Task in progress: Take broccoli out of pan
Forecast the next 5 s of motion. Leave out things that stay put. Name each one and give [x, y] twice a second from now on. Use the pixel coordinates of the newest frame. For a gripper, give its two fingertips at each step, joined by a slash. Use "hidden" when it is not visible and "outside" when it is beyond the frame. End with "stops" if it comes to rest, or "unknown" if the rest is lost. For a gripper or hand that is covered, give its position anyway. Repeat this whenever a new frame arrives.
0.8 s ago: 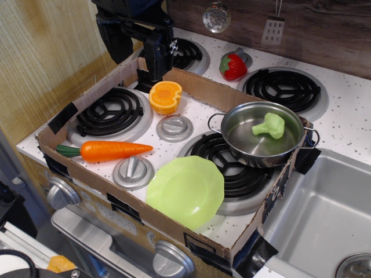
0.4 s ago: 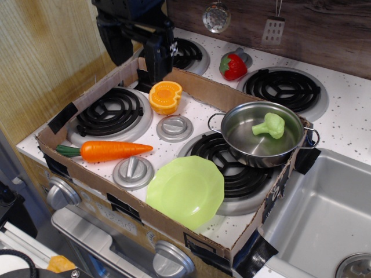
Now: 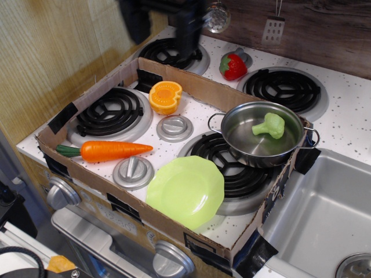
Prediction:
green toy broccoli: [270, 126] [270, 126] [270, 126] [270, 126] [270, 126] [270, 126] [269, 127] [268, 126] [219, 107] [159, 110] [156, 130]
black robot gripper: [139, 42]/[185, 57] [188, 72]/[237, 81] [224, 107]/[275, 111] [239, 124]/[288, 129] [242, 130]/[287, 136] [245, 135]/[287, 141] [248, 135]/[285, 141] [246, 133]/[285, 139] [197, 113]/[234, 117] [160, 115]/[192, 120] [138, 109]/[172, 116]

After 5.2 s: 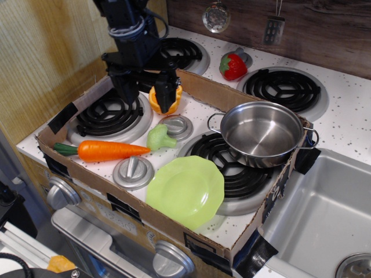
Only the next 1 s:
black robot gripper: [130, 104]/[165, 112] [136, 96]/[172, 104] [137, 94]/[174, 103]

